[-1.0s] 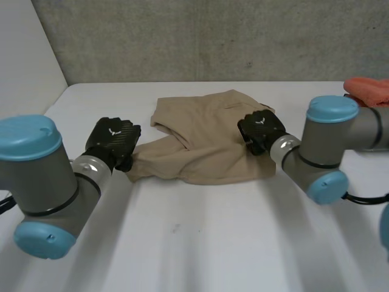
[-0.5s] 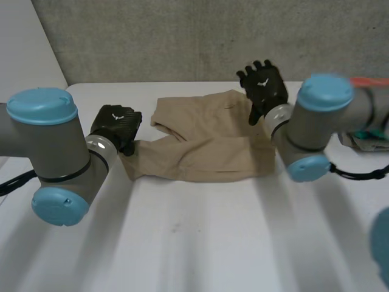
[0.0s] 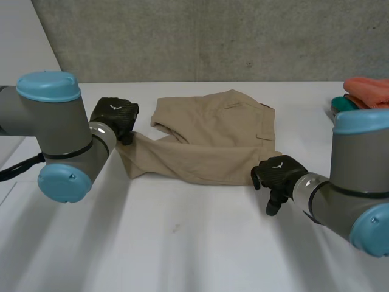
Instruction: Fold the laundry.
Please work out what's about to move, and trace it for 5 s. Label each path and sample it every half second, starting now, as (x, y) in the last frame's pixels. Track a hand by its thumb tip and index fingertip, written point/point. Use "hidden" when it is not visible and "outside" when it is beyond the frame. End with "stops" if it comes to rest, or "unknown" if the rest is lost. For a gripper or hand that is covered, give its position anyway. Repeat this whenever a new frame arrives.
tan shorts: (207, 141) (204, 137) (188, 111) (199, 109) (193, 6) (186, 131) (201, 184) (199, 177) (200, 173) stops
left black-gloved robot hand: (127, 142)/(134, 124) (127, 144)/(134, 127) (111, 100)/(115, 82) (110, 35)/(112, 18) outside (120, 139)/(123, 123) (108, 242)/(132, 215) (135, 150)/(149, 127) (142, 156)/(155, 139) (143, 163)/(158, 146) (139, 188)/(156, 168)
right black-gloved robot hand: (270, 212)/(257, 187) (258, 179)/(245, 147) (281, 85)/(272, 65) (294, 50)/(286, 30) outside (252, 153)/(241, 132) (294, 227)/(261, 204) (284, 203)/(260, 180) (285, 202)/(261, 178) (287, 201)/(262, 177) (291, 202)/(264, 177)

